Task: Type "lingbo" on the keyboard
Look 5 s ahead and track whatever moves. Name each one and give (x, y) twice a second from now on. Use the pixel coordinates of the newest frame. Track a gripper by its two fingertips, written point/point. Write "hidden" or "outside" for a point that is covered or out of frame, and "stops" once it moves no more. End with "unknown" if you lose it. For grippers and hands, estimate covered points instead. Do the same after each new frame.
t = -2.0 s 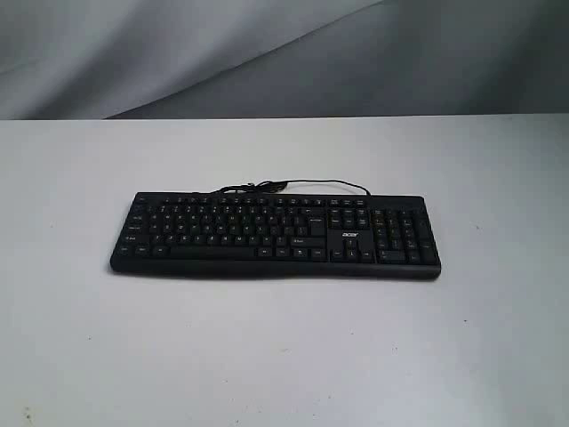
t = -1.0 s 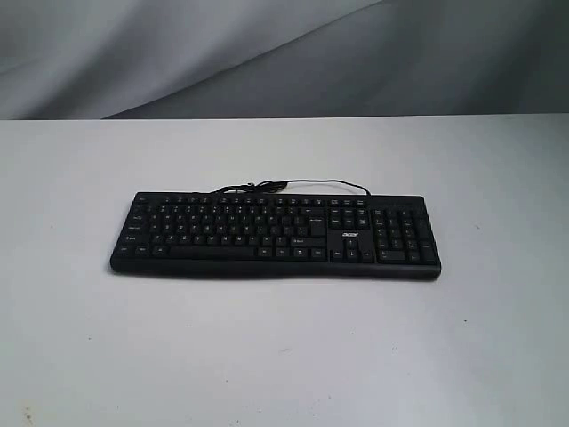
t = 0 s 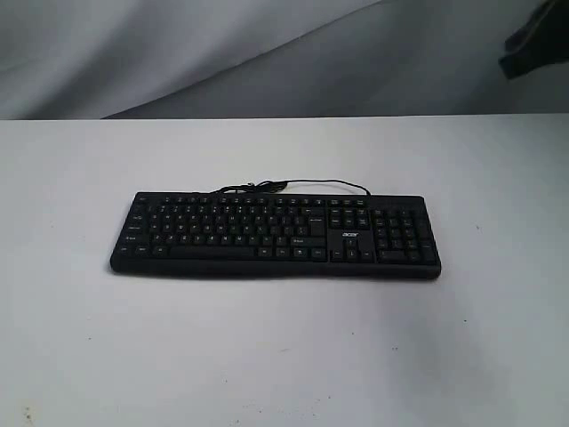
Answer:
robot's right gripper: (512, 51)/(512, 51) (296, 185)/(296, 185) (234, 218)/(234, 218) (252, 223)/(252, 223) (256, 226)/(256, 226) (257, 229)/(257, 229) (244, 209)/(244, 209) (235, 203)/(235, 203) (237, 211)/(237, 211) (239, 216)/(239, 216) (240, 220)/(240, 220)

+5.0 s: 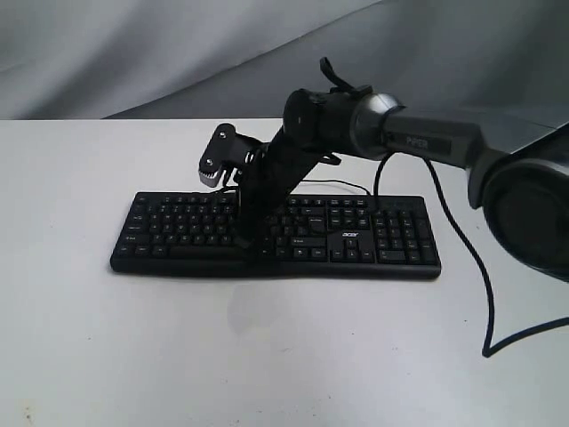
robot's right gripper: (240, 220)/(240, 220) (226, 208)/(226, 208) (219, 231)/(219, 231) (220, 235)/(220, 235) (220, 236)/(220, 236) (218, 227)/(218, 227) (199, 220)/(199, 220) (199, 222)/(199, 222) (201, 226)/(201, 226) (204, 221)/(204, 221) (208, 228)/(208, 228)

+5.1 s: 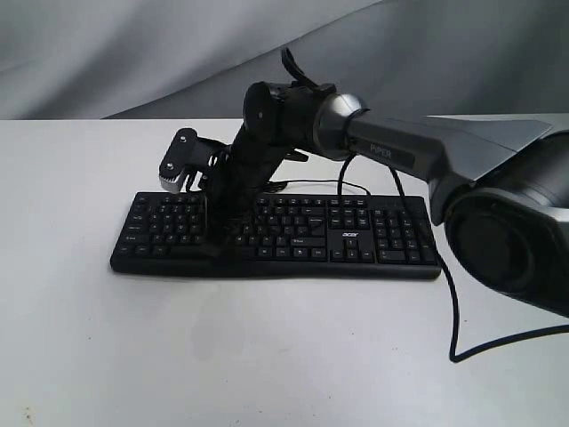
robot's right gripper: (208, 230)/(208, 230) (206, 231)/(206, 231) (206, 233)/(206, 233) (205, 238)/(205, 238) (215, 217)/(215, 217) (243, 202)/(243, 202) (254, 202)/(254, 202) (255, 214)/(255, 214) stops

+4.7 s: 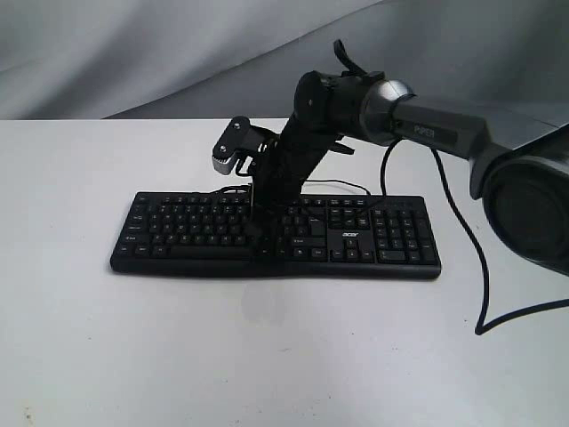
robot's right gripper: (254, 218)/(254, 218) (250, 194)/(250, 194) (264, 21)/(264, 21) outside (512, 17)/(512, 17) outside outside outside outside outside outside

